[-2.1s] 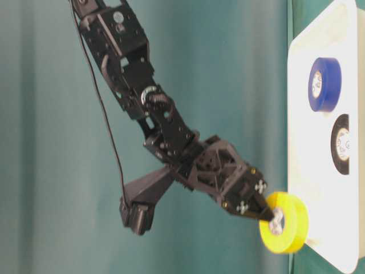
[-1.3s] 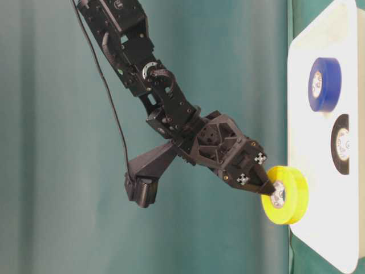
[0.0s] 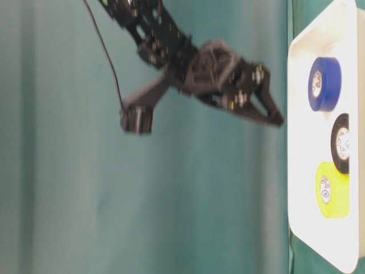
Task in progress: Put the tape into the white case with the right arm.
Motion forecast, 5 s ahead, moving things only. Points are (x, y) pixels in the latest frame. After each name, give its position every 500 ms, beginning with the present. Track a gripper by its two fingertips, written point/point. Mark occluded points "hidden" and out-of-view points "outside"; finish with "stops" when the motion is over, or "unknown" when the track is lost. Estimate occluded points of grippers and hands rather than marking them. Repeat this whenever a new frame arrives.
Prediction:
robot's right gripper: (281, 130)/(265, 116) (288, 35)/(271, 34) outside outside outside outside outside outside outside outside outside

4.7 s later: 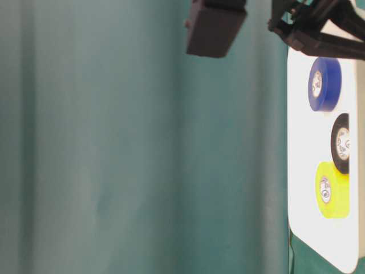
teal tape roll: hidden hidden hidden hidden (351, 61) (330, 65) (312, 68) (330, 68) (345, 68) stops
robot's right gripper: outside outside outside outside outside (348, 52)/(343, 54) (322, 61)/(318, 62) (320, 63)/(316, 64) (335, 57)/(310, 62) outside/(296, 10) outside

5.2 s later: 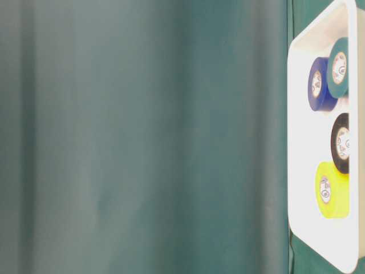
robot's right gripper: outside outside outside outside outside/(363, 33) outside outside outside outside outside outside

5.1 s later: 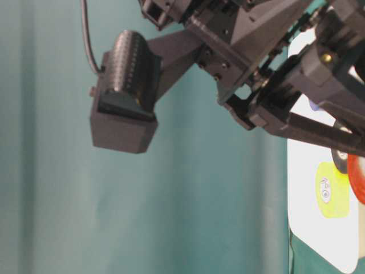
red tape roll: (364, 164) (353, 160) (304, 147) (288, 139) (315, 135) (326, 134) stops
robot's right gripper: outside outside (312, 149)/(308, 148) (296, 142)/(293, 140) (297, 143)/(289, 139) (310, 141)/(287, 132) (311, 57)/(287, 57) outside outside outside outside

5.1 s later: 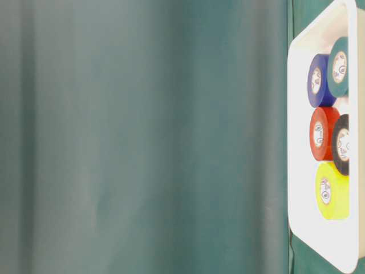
white tape roll: hidden hidden hidden hidden hidden hidden hidden hidden (363, 265) (329, 241) (310, 211)
robot's right gripper: outside outside/(348, 48) outside outside outside outside outside outside outside (327, 247)/(321, 243) (324, 208)/(318, 205)

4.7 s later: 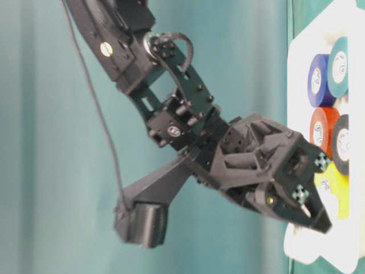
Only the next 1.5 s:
white tape roll: (311, 228) (311, 203) (341, 209) (342, 210)
robot's right gripper: (324, 228)/(318, 224) (323, 206)/(317, 203) (333, 212)/(306, 196) (327, 176)/(294, 161)

